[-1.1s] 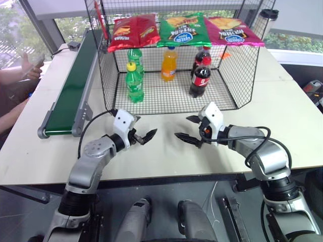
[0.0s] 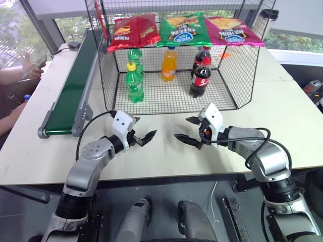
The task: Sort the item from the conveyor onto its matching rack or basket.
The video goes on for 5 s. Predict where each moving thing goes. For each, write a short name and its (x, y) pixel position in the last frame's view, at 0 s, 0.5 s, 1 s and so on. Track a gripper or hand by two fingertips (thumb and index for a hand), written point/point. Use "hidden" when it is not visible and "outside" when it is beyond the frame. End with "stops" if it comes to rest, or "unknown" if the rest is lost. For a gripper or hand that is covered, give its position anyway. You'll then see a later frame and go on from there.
orange soda bottle with blue cap: (35, 110) (55, 77) (80, 36) (80, 36) (74, 48) (67, 62) (58, 80) (50, 97) (67, 104) (123, 106) (150, 115)
left gripper: (140, 118)/(157, 130) (122, 111)/(141, 121) (99, 103)/(121, 111) (65, 102)/(90, 105) (47, 108)/(74, 108) (43, 110)/(70, 109) (44, 110)/(70, 107) (46, 110)/(72, 108) (70, 111)/(92, 111) (125, 113)/(142, 122) (152, 120)/(165, 133)
right gripper: (185, 119)/(174, 135) (181, 119)/(170, 135) (177, 119)/(166, 136) (170, 115)/(160, 134) (162, 112)/(153, 134) (158, 111)/(150, 134) (159, 110)/(150, 134) (160, 110)/(151, 133) (160, 109)/(151, 133) (161, 108)/(153, 131) (161, 105)/(152, 128)
human hand on the right: (28, 101)/(34, 105) (51, 64)/(56, 70) (79, 19)/(83, 26) (43, 73)/(51, 80) (20, 120)/(26, 126) (18, 121)/(24, 127) stops

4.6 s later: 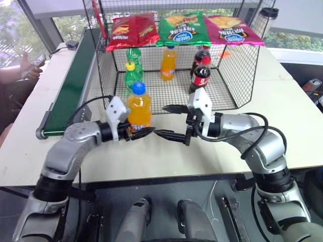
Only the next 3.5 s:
orange soda bottle with blue cap: (139, 110) (153, 116) (163, 114) (167, 101) (171, 88) (172, 84) (171, 86) (170, 87)
left gripper: (141, 115)/(155, 128) (156, 122)/(168, 135) (157, 123)/(169, 136) (143, 117)/(158, 130) (129, 111)/(146, 124) (127, 111)/(146, 122) stops
right gripper: (162, 108)/(153, 131) (161, 104)/(152, 126) (163, 97)/(153, 117) (168, 86)/(158, 101) (173, 76)/(162, 85) (174, 73)/(163, 80) (177, 70)/(162, 77) (188, 83)/(173, 95)

